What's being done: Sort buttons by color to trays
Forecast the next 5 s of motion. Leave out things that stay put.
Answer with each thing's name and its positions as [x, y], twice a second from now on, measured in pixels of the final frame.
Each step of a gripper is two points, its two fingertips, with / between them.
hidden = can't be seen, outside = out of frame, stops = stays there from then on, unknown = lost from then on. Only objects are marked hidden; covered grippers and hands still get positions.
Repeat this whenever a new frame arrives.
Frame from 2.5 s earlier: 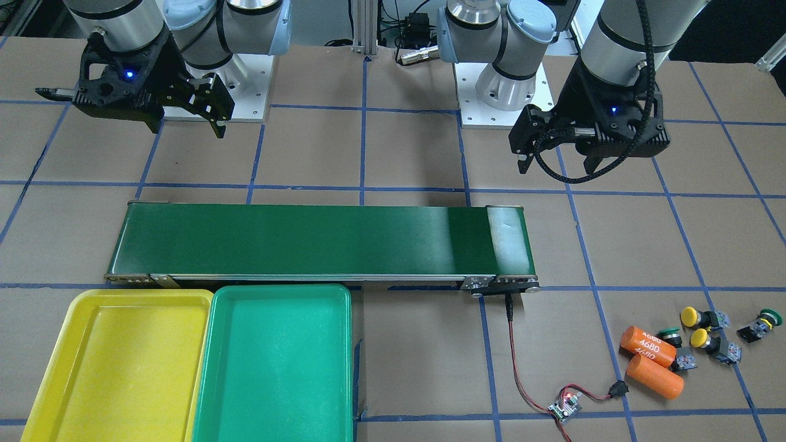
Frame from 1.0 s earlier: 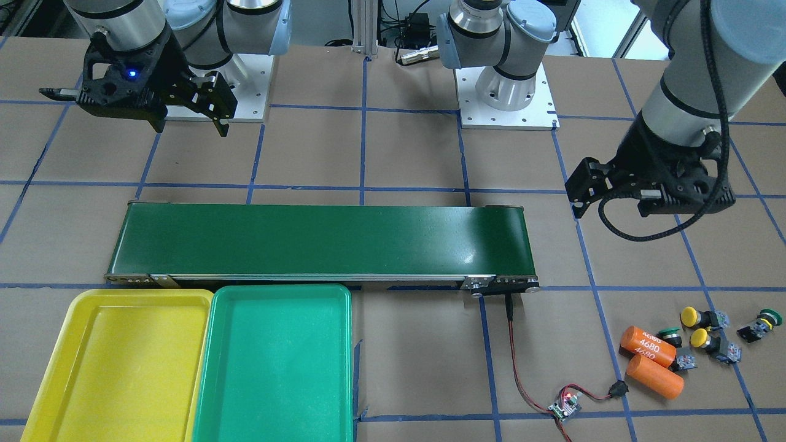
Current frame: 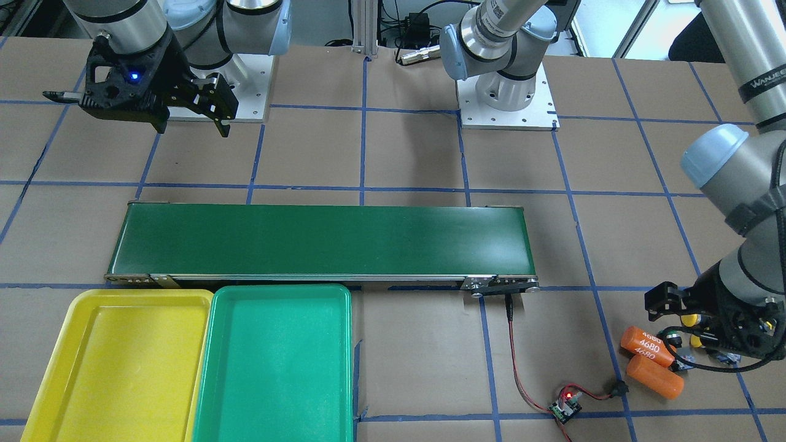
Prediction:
robot's left gripper: [709, 323]/[653, 314] [691, 355]/[641, 334] [670, 363]/[625, 339] [670, 363]/[627, 339] [677, 363]/[631, 341] [678, 361]/[632, 343] [672, 359]/[628, 344] stops

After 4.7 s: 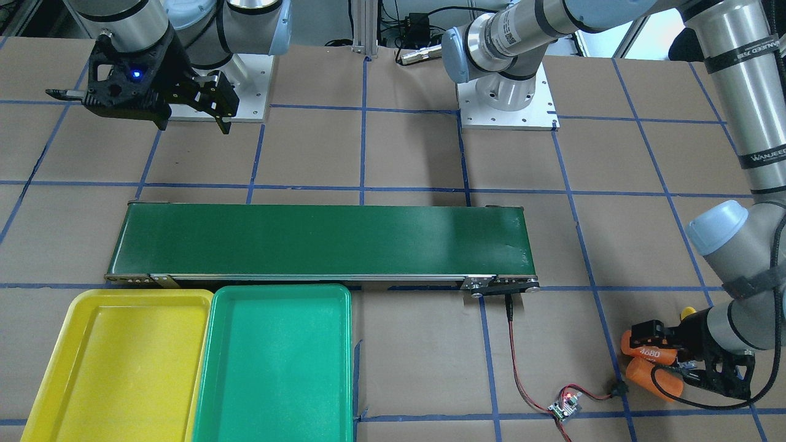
orange cylinder labelled 4680: [648, 347] [635, 327] [621, 307] [587, 279] [535, 243] [506, 230] [494, 233] [484, 233] [474, 232] [463, 232] [452, 232]
robot's left gripper: [676, 357]/[631, 344] [669, 357]/[627, 344] [654, 340]/[614, 329] [619, 278]/[578, 272] [553, 231]/[512, 230] [525, 232]/[486, 232] [524, 232]/[482, 231] [560, 248]/[514, 246] [645, 307]/[595, 295] [735, 386]/[677, 361] [718, 410]/[667, 383]

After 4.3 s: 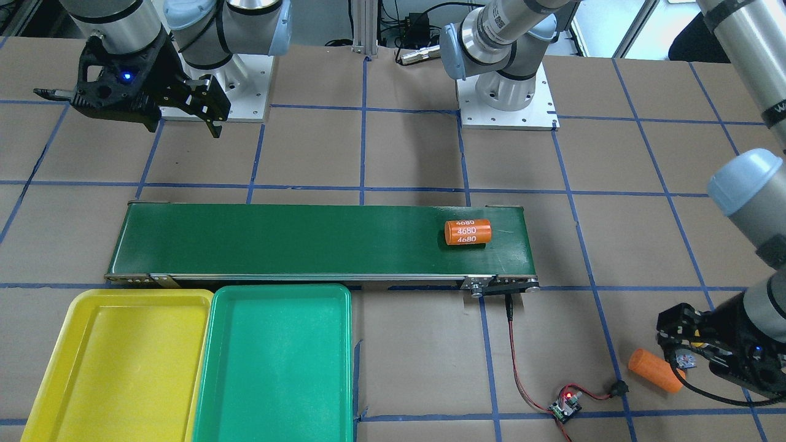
orange cylinder labelled 4680: [468, 232] [457, 232] [446, 232] [436, 232] [425, 232] [415, 232] [407, 232] [394, 232] [383, 232] [375, 232] [363, 232]
plain orange cylinder: [656, 371] [656, 371] [656, 371] [655, 371] [649, 366] [639, 351] [617, 319] [540, 261] [482, 219] [470, 219] [463, 225]
robot's left gripper: [703, 353]/[647, 331] [731, 407]/[677, 381] [700, 403]/[652, 377] [677, 393]/[635, 369] [663, 384]/[623, 362] [651, 367]/[614, 347] [633, 316]/[596, 304] [550, 239]/[512, 239] [498, 228]/[459, 228] [490, 227]/[452, 226] [506, 233]/[464, 232]

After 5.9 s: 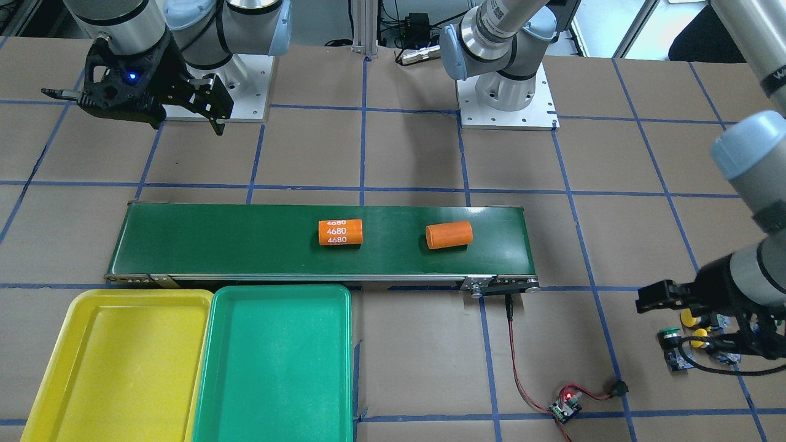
orange cylinder labelled 4680: [340, 232] [329, 232] [318, 232] [307, 231] [296, 231] [285, 231] [274, 231] [263, 231] [251, 231] [240, 231] [230, 231]
plain orange cylinder: [450, 235] [437, 233] [427, 233] [416, 233] [406, 233] [395, 233] [385, 233] [374, 233] [363, 233] [351, 233] [342, 233]
green push button: [675, 349] [675, 349] [675, 349] [675, 349] [673, 347] [667, 344] [662, 340] [637, 324] [582, 287] [527, 250] [487, 227]
robot's left gripper: [680, 307]/[631, 303] [730, 364]/[681, 361] [722, 373]/[675, 370] [710, 377]/[665, 375] [703, 371]/[660, 370] [681, 361]/[645, 359] [675, 355]/[647, 353] [660, 340]/[643, 339] [623, 296]/[605, 294] [542, 254]/[523, 254] [493, 235]/[475, 234]

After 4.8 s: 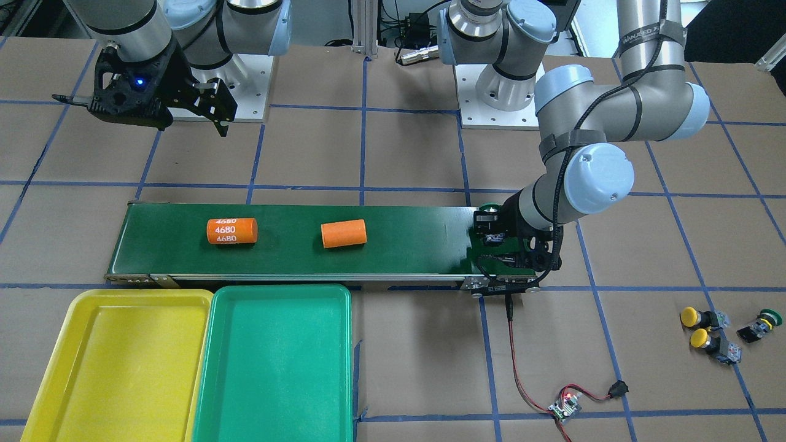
orange cylinder labelled 4680: [232, 231] [225, 231] [212, 230] [197, 230] [184, 230] [172, 230] [161, 230] [149, 230] [138, 229] [128, 229] [117, 229]
plain orange cylinder: [344, 233] [337, 233] [324, 233] [309, 233] [296, 233] [285, 233] [274, 233] [263, 232] [253, 232] [242, 232] [231, 232]
green push button: [491, 226] [480, 228] [467, 229] [454, 229] [441, 230] [430, 230] [420, 229] [409, 228] [400, 228] [390, 228] [380, 228]
robot's left gripper: [501, 237]/[483, 236] [485, 238]/[465, 236] [526, 248]/[482, 246] [646, 290]/[598, 277] [722, 338]/[672, 315] [759, 373]/[708, 344] [764, 388]/[715, 358] [763, 390]/[715, 360] [764, 388]/[716, 359] [751, 388]/[706, 359] [737, 379]/[696, 351]
robot's right gripper: [222, 135]/[166, 129] [222, 134]/[166, 129] [222, 134]/[166, 129] [222, 134]/[166, 129] [222, 134]/[167, 128] [222, 134]/[166, 128] [223, 134]/[167, 129] [218, 142]/[161, 136] [221, 176]/[165, 170] [229, 190]/[174, 185] [262, 218]/[209, 216]

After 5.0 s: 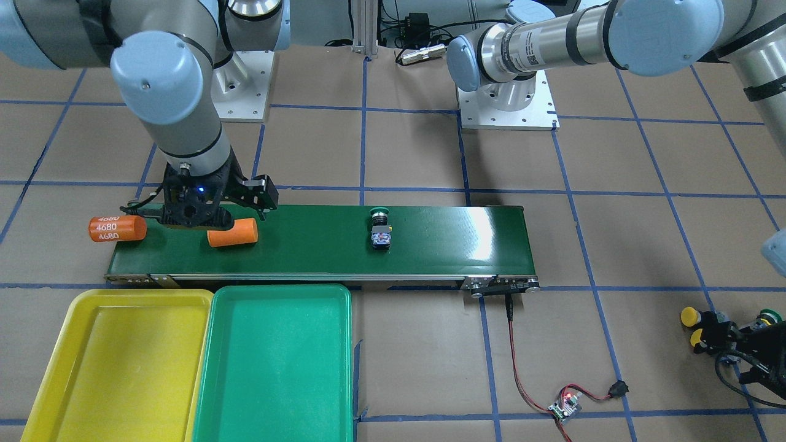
orange cylinder labelled 4680: [118, 228] [101, 236] [85, 243] [68, 250] stops
plain orange cylinder: [232, 232] [222, 232] [212, 232] [202, 232] [191, 232] [180, 231] [170, 231] [161, 230] [151, 230] [139, 230] [129, 230]
green push button: [381, 228] [371, 228] [361, 228] [352, 227] [342, 228] [333, 228] [323, 229] [312, 231] [301, 232] [260, 254] [210, 284]
yellow push button: [715, 345] [714, 343] [713, 342] [712, 340] [709, 335] [706, 330] [691, 320] [631, 286] [572, 253] [509, 237] [467, 239]
robot's left gripper: [738, 380]/[696, 352] [729, 374]/[690, 347] [726, 369]/[688, 342] [724, 364]/[687, 338] [723, 356]/[687, 331] [723, 351]/[687, 330] [711, 333]/[681, 319] [662, 280]/[630, 276] [581, 236]/[547, 240] [516, 227]/[481, 230] [482, 238]/[446, 235]
robot's right gripper: [260, 215]/[207, 213] [279, 224]/[227, 223] [285, 221]/[234, 219] [287, 220]/[236, 218] [301, 221]/[251, 218] [331, 226]/[285, 220] [338, 228]/[293, 222] [329, 233]/[291, 228] [309, 236]/[290, 232] [254, 257]/[233, 253] [234, 313]/[211, 309]

